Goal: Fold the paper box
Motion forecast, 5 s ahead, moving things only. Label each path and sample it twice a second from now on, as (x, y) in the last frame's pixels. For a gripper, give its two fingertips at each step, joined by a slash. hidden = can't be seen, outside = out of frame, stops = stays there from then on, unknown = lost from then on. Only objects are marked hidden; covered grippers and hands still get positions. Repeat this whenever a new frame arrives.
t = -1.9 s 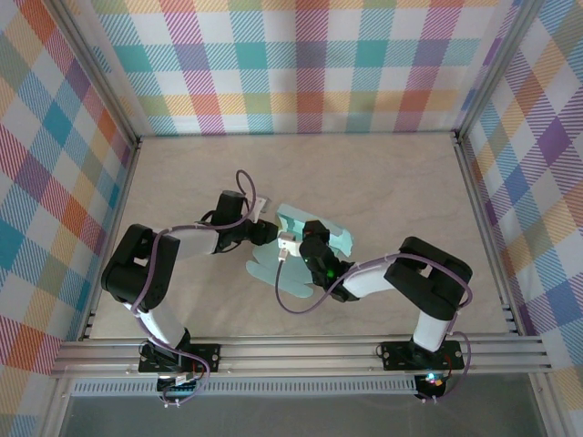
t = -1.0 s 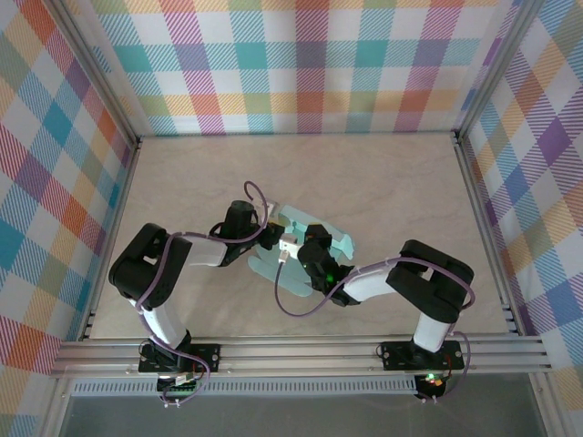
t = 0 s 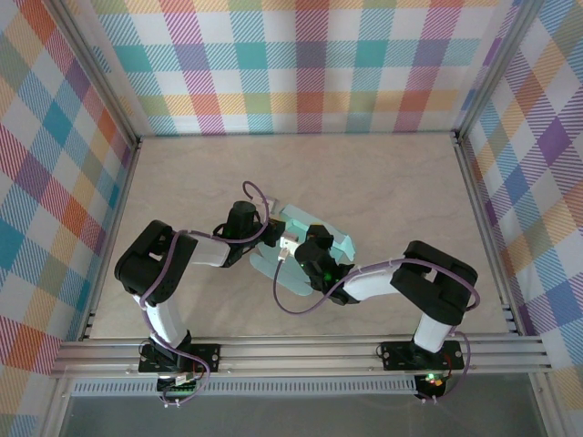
light teal paper box: (301, 249) (300, 250) (308, 249) (309, 251) stops
robot's left gripper: (283, 223)/(285, 224) (287, 225)/(289, 226) (289, 226)/(291, 227) (292, 227)/(294, 229) (297, 230)/(300, 233) (297, 232)/(301, 234) (298, 232)/(302, 235) (298, 228)/(307, 235) (297, 226)/(306, 232) (302, 226)/(305, 228) (304, 228)/(305, 228)
robot's right gripper: (314, 227)/(314, 226) (311, 246)/(315, 229) (299, 245)/(311, 219) (326, 180)/(351, 175) (307, 205)/(322, 213) (306, 218)/(315, 223) stops

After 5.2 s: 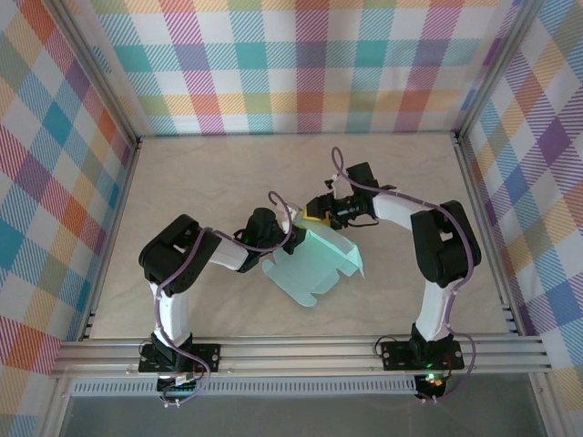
light teal paper box: (311, 254) (309, 252) (308, 251) (306, 249) (309, 235) (312, 221) (315, 207) (318, 203) (320, 203) (323, 206) (324, 209)
robot's left gripper: (305, 228)/(306, 228) (309, 231)/(310, 232) (311, 230)/(312, 231) (307, 229)/(308, 229) (308, 228)/(309, 229) (291, 212)/(292, 212) (291, 206)/(292, 206) (300, 204)/(301, 203) stops
robot's right gripper: (303, 217)/(312, 223) (324, 211)/(330, 217) (316, 224)/(318, 227) (314, 222)/(316, 224) (313, 222)/(315, 224) (340, 192)/(347, 203) (376, 192)/(382, 203) (355, 194)/(359, 203) (341, 190)/(346, 200) (343, 193)/(346, 199) (344, 199)/(346, 202)

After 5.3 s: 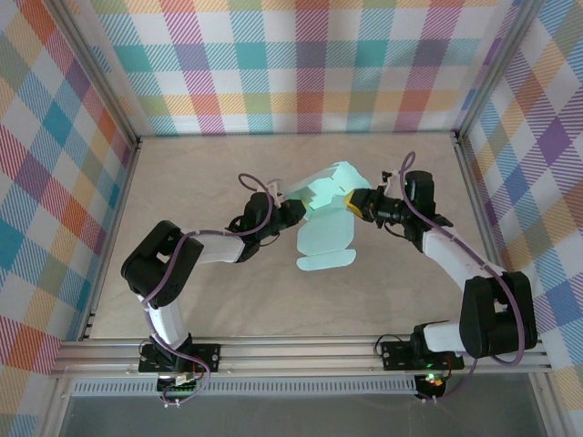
light teal paper box: (325, 211) (321, 211) (315, 217) (312, 216) (310, 216) (308, 216) (308, 217) (308, 221) stops
robot's left gripper: (304, 206)/(305, 205) (302, 206)/(303, 205) (287, 203)/(288, 202) (281, 200)/(282, 200) (280, 201)/(282, 201) (280, 201)/(281, 201) (279, 201)/(281, 201) (282, 206)/(284, 206) (294, 211)/(295, 211) stops
robot's right gripper: (345, 200)/(346, 202) (359, 177)/(373, 188) (328, 156)/(349, 162) (317, 177)/(329, 180) (310, 178)/(319, 180) (313, 181)/(314, 181) (309, 180)/(316, 182) (317, 181)/(334, 182) (357, 182)/(370, 187) (332, 198)/(339, 200) (326, 202)/(334, 199)

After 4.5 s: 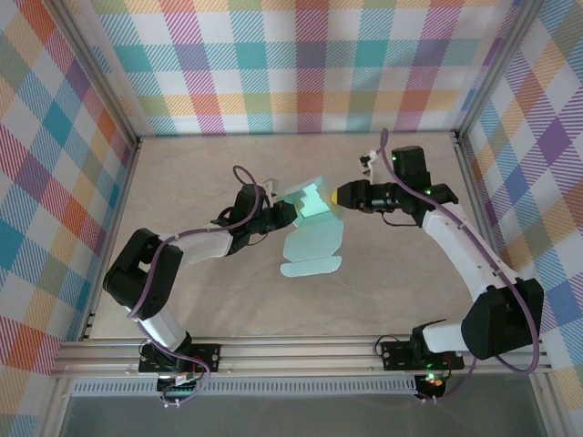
light teal paper box: (310, 223) (310, 225) (311, 226) (312, 226) (312, 225) (312, 225) (312, 224) (312, 223) (311, 222) (309, 223) (302, 233)
robot's right gripper: (332, 198)/(339, 200) (326, 202)/(334, 199) (325, 202)/(334, 198) (325, 202)/(333, 197) (328, 198)/(331, 196) (329, 196)/(333, 192) (332, 191)/(333, 190) (329, 190)/(330, 189) (318, 200)/(335, 184) (320, 187)/(345, 176) (327, 189)/(350, 183)

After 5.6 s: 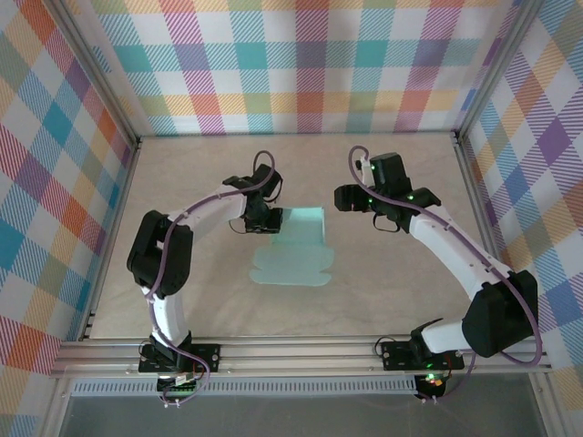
light teal paper box: (294, 244) (283, 254) (283, 247) (283, 248) (284, 261) (288, 281) (289, 284) (289, 284) (285, 271) (270, 249) (262, 241)
robot's left gripper: (273, 231)/(274, 231) (258, 245)/(260, 246) (252, 232)/(273, 237) (202, 221)/(236, 215) (197, 285)/(229, 271) (201, 255)/(233, 241) (224, 242)/(256, 242) (278, 231)/(299, 255) (271, 220)/(291, 239) (221, 221)/(251, 218) (204, 237)/(235, 230)
robot's right gripper: (339, 196)/(363, 194) (340, 201)/(364, 199) (338, 205)/(362, 202) (325, 209)/(347, 205) (302, 212)/(323, 206) (303, 213)/(324, 207) (318, 223)/(340, 220) (336, 218)/(358, 218) (338, 219)/(361, 219) (338, 218)/(360, 221) (326, 222)/(341, 233)

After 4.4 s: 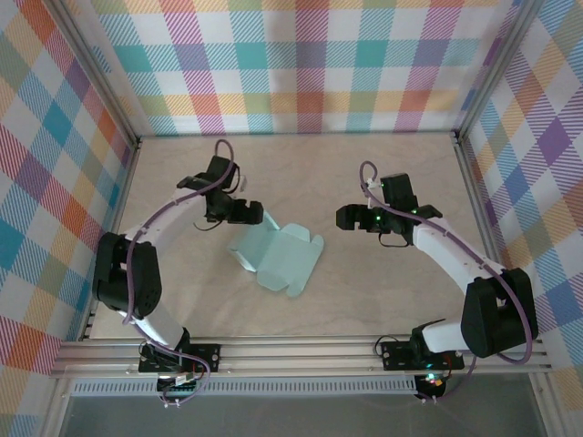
light teal paper box: (271, 250) (263, 241) (255, 239) (253, 243) (252, 243) (251, 243) (251, 243) (251, 243) (252, 243) (257, 240) (262, 237)
robot's left gripper: (228, 217)/(258, 218) (207, 233)/(238, 226) (199, 252)/(229, 242) (196, 253)/(226, 242) (196, 254)/(226, 243) (196, 258)/(226, 247) (196, 260)/(226, 249) (196, 260)/(226, 249) (195, 260)/(226, 248) (196, 259)/(226, 248) (198, 239)/(228, 229)
robot's right gripper: (338, 219)/(360, 220) (329, 219)/(346, 228) (300, 241)/(313, 254) (295, 247)/(303, 258) (291, 254)/(298, 264) (297, 263)/(303, 270) (288, 260)/(295, 266) (288, 265)/(296, 272) (287, 263)/(292, 268) (290, 261)/(290, 262) (304, 248)/(304, 248)

